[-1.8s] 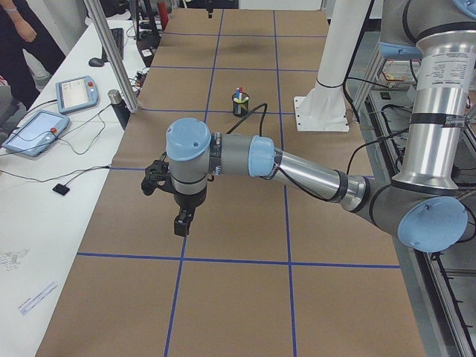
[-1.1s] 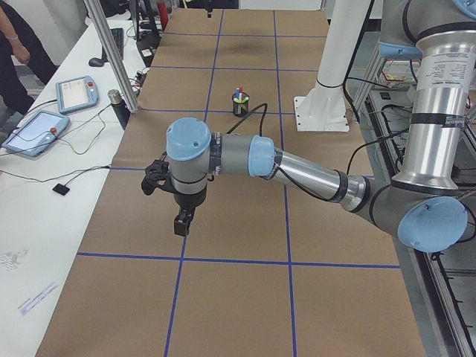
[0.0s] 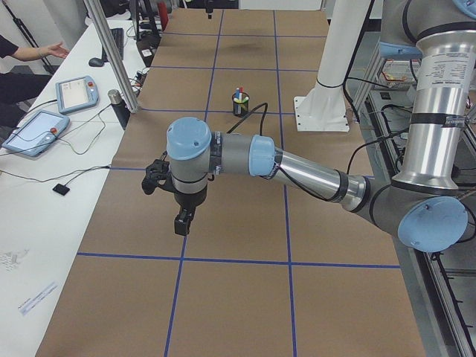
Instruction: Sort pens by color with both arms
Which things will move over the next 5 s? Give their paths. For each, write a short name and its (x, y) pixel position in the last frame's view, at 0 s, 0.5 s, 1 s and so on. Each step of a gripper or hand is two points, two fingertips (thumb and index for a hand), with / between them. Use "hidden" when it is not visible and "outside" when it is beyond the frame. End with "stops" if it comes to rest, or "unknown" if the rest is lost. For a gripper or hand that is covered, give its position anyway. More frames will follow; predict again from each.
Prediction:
human hand on the left: outside outside outside (17, 98)/(20, 101) (26, 91)/(31, 95) (36, 85)/(41, 89) (45, 78)/(52, 82) (55, 72)/(62, 76) (62, 67)/(69, 71) (68, 64)/(75, 67) (74, 60)/(80, 62)
human hand on the right: (62, 42)/(69, 51) (59, 52)/(66, 58) (56, 61)/(62, 65) (52, 70)/(57, 73) (41, 79)/(42, 85) (37, 80)/(36, 88) (41, 73)/(39, 82) (45, 67)/(42, 75) (52, 62)/(50, 70) (62, 58)/(62, 66) (70, 54)/(73, 62)
robot's right gripper: (209, 20)/(207, 14) (206, 36)/(206, 32) (211, 50)/(211, 47) (218, 56)/(217, 54) (224, 62)/(222, 59) (230, 74)/(228, 72) (231, 85)/(230, 82) (230, 88)/(230, 84) (234, 91)/(234, 88) (237, 94)/(237, 91) (237, 94)/(236, 92)

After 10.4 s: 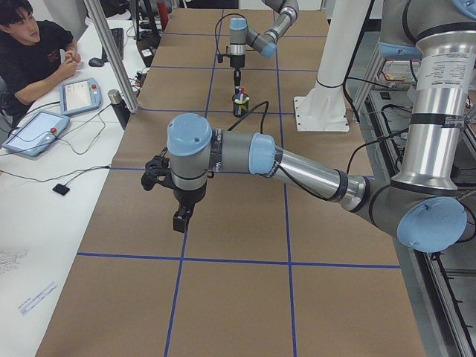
blue marker pen: (239, 100) (239, 100) (239, 100) (239, 100) (239, 100) (239, 100) (239, 100) (239, 100) (238, 96) (236, 91) (234, 86)
robot's right gripper: (237, 94)/(237, 93) (237, 94)/(237, 94) (237, 94)/(237, 93) (237, 94)/(237, 92) (238, 94)/(237, 92) (238, 94)/(238, 93) (239, 94)/(239, 94) (239, 94)/(239, 94) (239, 94)/(239, 93) (236, 89)/(236, 89) (233, 80)/(233, 79)

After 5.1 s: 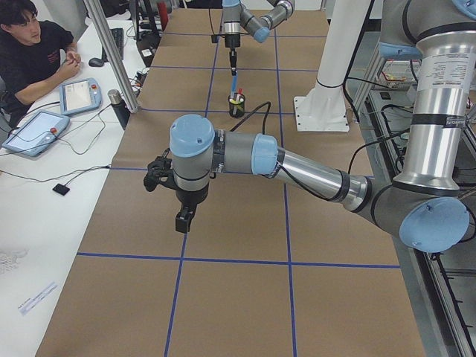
blue marker pen: (234, 86) (226, 74) (215, 74) (203, 77) (192, 79) (196, 87) (199, 95) (203, 103) stops
robot's left gripper: (186, 229)/(197, 202) (184, 224)/(195, 197) (189, 177)/(195, 153) (203, 125)/(203, 105) (221, 101)/(218, 84) (225, 96)/(222, 80) (224, 93)/(221, 78) (225, 93)/(222, 78) (224, 88)/(220, 74) (226, 89)/(221, 76) (231, 88)/(224, 78)
robot's right gripper: (234, 78)/(234, 77) (228, 65)/(228, 65) (211, 57)/(212, 56) (199, 63)/(200, 62) (197, 73)/(198, 71) (202, 85)/(203, 83) (204, 90)/(205, 88) (206, 92)/(206, 90) (206, 84)/(206, 75) (211, 69)/(209, 61) (219, 68)/(216, 61)

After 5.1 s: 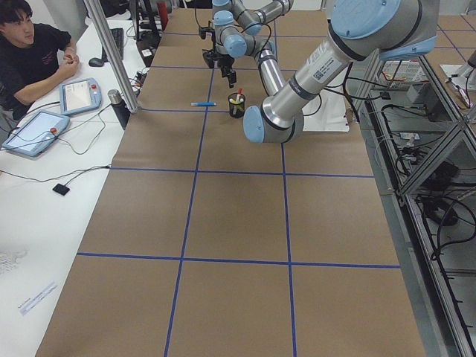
white marker with red cap: (237, 101) (237, 101) (237, 101) (237, 101) (237, 101) (237, 101) (237, 101) (237, 101) (237, 101) (237, 101) (233, 91)
robot's left gripper: (232, 88)/(225, 78) (234, 92)/(228, 85) (237, 94)/(231, 88) (241, 94)/(236, 88) (243, 94)/(239, 90) (242, 93)/(239, 90) (242, 93)/(239, 90) (241, 93)/(238, 90) (241, 93)/(239, 91) (240, 91)/(238, 89) (239, 83)/(238, 81)

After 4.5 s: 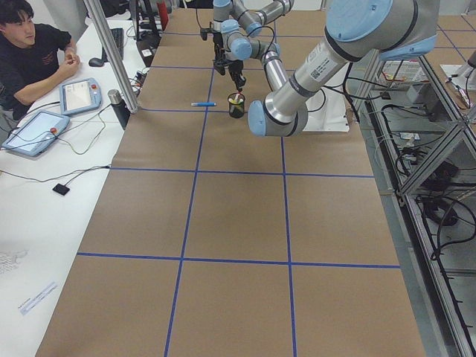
white marker with red cap: (237, 101) (233, 91) (224, 84) (204, 87) (196, 94) (192, 101) (202, 110) stops
human hand on the left: (74, 60)/(79, 62) (73, 60)/(78, 62) (73, 60)/(78, 62) (74, 60)/(79, 62) (75, 63)/(81, 66) (68, 71)/(72, 75) (27, 95)/(27, 104) (17, 95)/(17, 104) (14, 88)/(16, 97) (16, 83)/(19, 91) (28, 83)/(33, 88)
human hand on the right: (68, 54)/(71, 62) (68, 54)/(71, 62) (68, 54)/(71, 62) (68, 55)/(71, 62) (70, 58)/(74, 64) (72, 59)/(78, 65) (76, 51)/(82, 57) (76, 51)/(83, 56) (76, 51)/(82, 56) (75, 52)/(81, 57) (72, 52)/(77, 58)
robot's left gripper: (240, 91)/(238, 89) (239, 82)/(238, 81) (233, 71)/(231, 69) (212, 77)/(211, 74) (199, 86)/(198, 84) (196, 92)/(196, 90) (198, 93)/(197, 85) (197, 93)/(197, 83) (199, 103)/(201, 93) (197, 108)/(199, 99) (195, 110)/(198, 101)
robot's right gripper: (221, 69)/(218, 62) (221, 69)/(218, 63) (222, 69)/(218, 63) (222, 71)/(219, 64) (223, 71)/(219, 65) (223, 71)/(219, 65) (221, 70)/(218, 64) (221, 76)/(221, 70) (224, 84)/(226, 78) (231, 85)/(236, 79) (235, 83)/(242, 76)

